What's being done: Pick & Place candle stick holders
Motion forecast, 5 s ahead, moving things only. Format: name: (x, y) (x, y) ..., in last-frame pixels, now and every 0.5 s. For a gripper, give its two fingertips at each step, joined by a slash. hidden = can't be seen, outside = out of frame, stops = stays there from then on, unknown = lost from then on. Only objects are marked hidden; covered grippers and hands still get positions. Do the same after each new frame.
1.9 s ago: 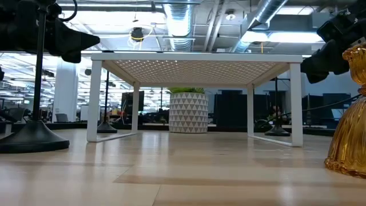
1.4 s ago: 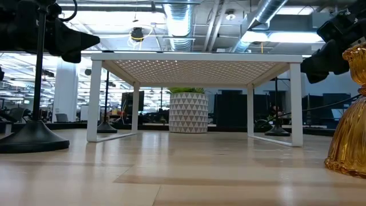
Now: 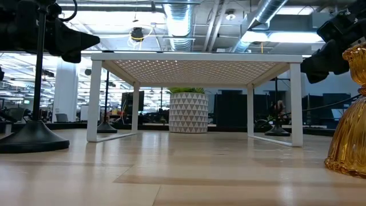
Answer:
left gripper: (100, 39)/(98, 41) (100, 39)/(98, 41) (100, 39)/(98, 41) (100, 38)/(98, 40) (100, 37)/(98, 39) (100, 37)/(99, 39) (102, 40)/(101, 42) (103, 57)/(110, 55) (104, 72)/(118, 67) (103, 74)/(117, 70) (100, 83)/(114, 81)
right gripper: (295, 68)/(296, 70) (295, 68)/(296, 70) (294, 68)/(296, 70) (292, 66)/(294, 67) (290, 61)/(291, 62) (288, 57)/(289, 59) (288, 61)/(289, 63) (289, 65)/(290, 67) (289, 69)/(290, 70) (288, 70)/(289, 72) (287, 72)/(288, 74)

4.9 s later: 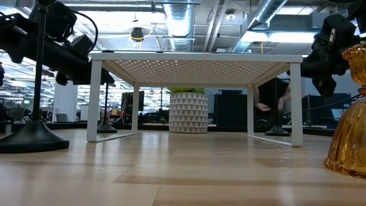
black candlestick holder: (106, 100) (106, 100) (108, 95) (111, 89) (142, 44) (165, 38) (152, 37) stops
left gripper: (99, 82)/(114, 81) (104, 84)/(117, 83) (111, 79)/(116, 78) (114, 70)/(117, 70) (144, 12)/(143, 14) (173, 14)/(172, 15) (164, 10)/(163, 11) (162, 15)/(161, 17) (161, 20)/(160, 22) (160, 24)/(159, 25) (160, 25)/(156, 27)

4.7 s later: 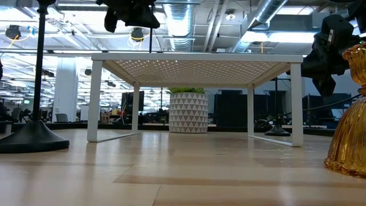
left gripper: (160, 25)/(158, 26) (161, 25)/(155, 28) (164, 10)/(150, 17) outside outside outside outside outside outside outside outside
right gripper: (287, 72)/(288, 74) (287, 72)/(288, 74) (287, 72)/(288, 74) (287, 72)/(288, 74) (287, 72)/(288, 74) (287, 73)/(288, 74) (287, 73)/(288, 74) (286, 72)/(288, 74) (286, 72)/(287, 74) (285, 72)/(286, 74) (287, 61)/(288, 63)

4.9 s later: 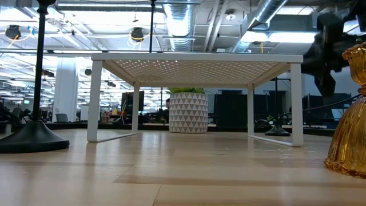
right gripper: (287, 68)/(288, 69) (288, 37)/(289, 39) outside outside outside outside outside outside outside outside outside

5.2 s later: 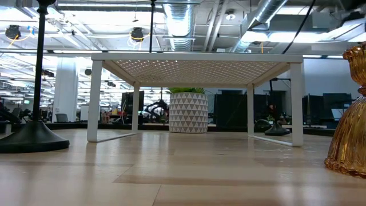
amber glass candle holder: hidden hidden (350, 40) (323, 37) (304, 42) (271, 29) (249, 40) (240, 52) (237, 56) (235, 57) (234, 59)
right gripper: outside outside outside (329, 16)/(334, 17) (309, 24)/(313, 24) (278, 13)/(281, 14) (253, 23)/(256, 23) (242, 35)/(244, 35) (238, 40)/(241, 39) (237, 42)/(239, 41) (235, 44)/(237, 43)

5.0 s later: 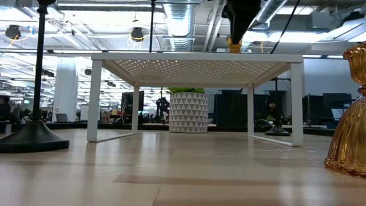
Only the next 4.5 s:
right gripper: (235, 44)/(237, 43) outside outside outside outside outside outside (295, 45)/(297, 45) (287, 64)/(289, 65) (288, 73)/(290, 74)

